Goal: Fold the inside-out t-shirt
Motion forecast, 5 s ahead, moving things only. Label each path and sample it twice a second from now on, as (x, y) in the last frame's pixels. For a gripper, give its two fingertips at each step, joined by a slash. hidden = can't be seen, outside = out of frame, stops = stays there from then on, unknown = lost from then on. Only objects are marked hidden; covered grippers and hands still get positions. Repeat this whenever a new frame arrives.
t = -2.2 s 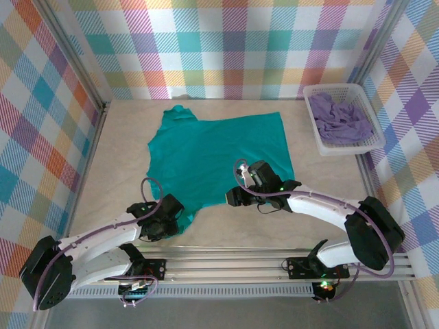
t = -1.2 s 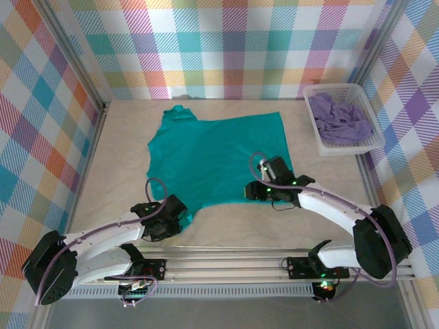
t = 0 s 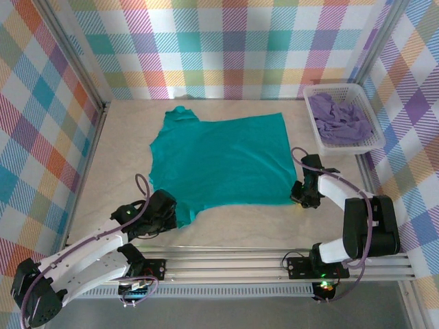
teal t-shirt: (217, 164) (218, 161) (218, 152) (217, 152) (217, 151) (217, 151) (217, 151) (218, 173) (218, 178) stops
robot's left gripper: (170, 221)/(171, 220) (162, 202)/(162, 202) (159, 169)/(159, 169) (160, 166)/(160, 166) (162, 161)/(162, 161) (154, 156)/(165, 152) (168, 173)/(179, 168) (164, 199)/(175, 193) (156, 146)/(167, 137) (165, 136)/(174, 131) (170, 131)/(175, 127)
robot's right gripper: (296, 201)/(298, 202) (293, 192)/(294, 192) (286, 164)/(287, 165) (285, 161)/(287, 162) (288, 157)/(289, 157) (285, 147)/(293, 150) (273, 164)/(280, 167) (279, 193)/(286, 197) (274, 142)/(284, 146) (272, 144)/(282, 148) (271, 149)/(281, 152)

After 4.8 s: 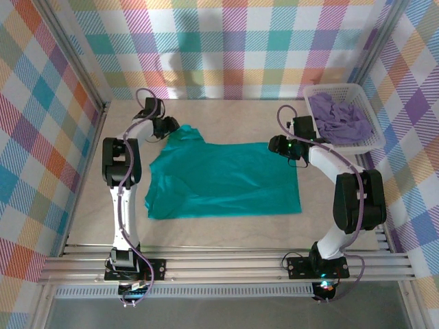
teal t-shirt: (218, 178) (218, 178) (218, 178) (218, 178) (218, 178) (218, 178) (218, 178) (220, 183) (222, 188) stops
robot's left gripper: (169, 132)/(176, 127) (172, 129)/(173, 128) (172, 125)/(173, 125) (172, 126)/(173, 126) (173, 125)/(173, 124) (172, 124)/(172, 124) (164, 125)/(164, 125) (159, 149)/(159, 149) (158, 171)/(158, 171) (159, 181)/(159, 181) (164, 209)/(170, 204)
robot's right gripper: (271, 146)/(281, 150) (270, 150)/(280, 154) (280, 143)/(291, 147) (288, 142)/(299, 146) (287, 141)/(296, 144) (290, 141)/(291, 141) (294, 139)/(294, 139) (296, 147)/(296, 147) (294, 158)/(295, 158) (295, 163)/(296, 163) (291, 164)/(300, 168)

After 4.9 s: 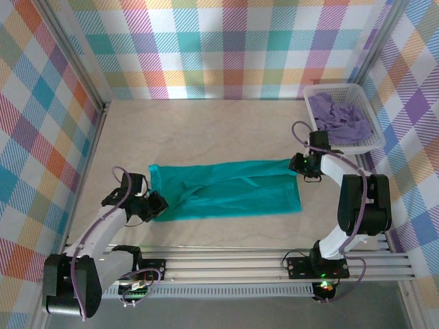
teal t-shirt: (223, 190) (223, 190) (222, 189) (221, 188) (220, 188) (221, 188) (221, 188) (203, 183) (178, 176) (185, 174) (197, 176)
robot's left gripper: (165, 208)/(167, 206) (161, 184)/(169, 177) (166, 167)/(172, 162) (159, 164)/(168, 156) (142, 185)/(162, 173) (155, 186)/(172, 180) (168, 184)/(168, 184) (155, 169)/(155, 169) (119, 154)/(119, 154) (162, 158)/(163, 158) (207, 168)/(209, 169)
robot's right gripper: (293, 166)/(301, 170) (226, 170)/(235, 167) (191, 193)/(195, 191) (200, 196)/(207, 193) (196, 193)/(203, 189) (199, 196)/(207, 192) (200, 196)/(207, 192) (220, 185)/(228, 182) (234, 181)/(243, 178) (243, 181)/(252, 178) (249, 183)/(259, 181)

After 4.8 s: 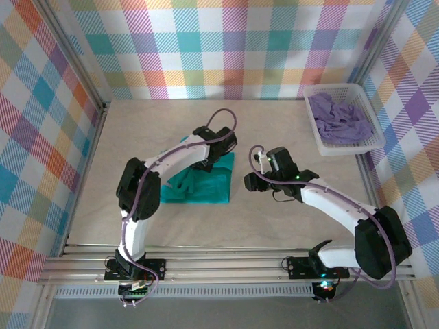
teal t-shirt: (195, 174) (200, 178) (200, 179) (205, 180) (221, 185) (221, 186) (225, 190) (224, 192) (224, 193) (222, 186) (222, 152)
robot's left gripper: (190, 162)/(191, 162) (220, 167)/(233, 170) (177, 173)/(192, 169) (172, 185)/(185, 180) (197, 198)/(211, 195) (188, 182)/(200, 177) (195, 198)/(209, 197) (195, 154)/(210, 152) (203, 157)/(215, 156) (210, 158)/(210, 158) (201, 120)/(201, 120)
robot's right gripper: (246, 181)/(256, 179) (257, 185)/(267, 184) (220, 171)/(228, 168) (223, 158)/(230, 159) (232, 178)/(240, 178) (241, 188)/(250, 190) (229, 156)/(239, 156) (249, 165)/(264, 167) (246, 167)/(257, 170) (245, 166)/(248, 167) (241, 123)/(243, 123)

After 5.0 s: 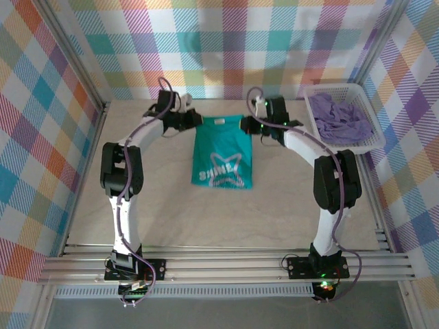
teal t-shirt: (222, 152) (222, 134) (230, 178) (229, 174) (225, 171) (221, 167) (217, 163) (185, 147) (141, 136) (126, 136) (126, 136)
robot's left gripper: (201, 121)/(202, 121) (198, 126)/(198, 126) (209, 177)/(210, 177) (198, 169)/(201, 168) (187, 166)/(201, 160) (201, 176)/(214, 171) (209, 167)/(210, 167) (165, 137)/(166, 138) (117, 130)/(118, 131) (90, 119)/(108, 122) (97, 158)/(121, 144)
robot's right gripper: (242, 124)/(243, 124) (242, 128)/(243, 127) (249, 169)/(250, 169) (241, 158)/(245, 158) (246, 154)/(259, 153) (247, 161)/(260, 160) (247, 162)/(260, 162) (247, 164)/(260, 163) (246, 165)/(259, 164) (252, 161)/(267, 160) (277, 152)/(301, 152)

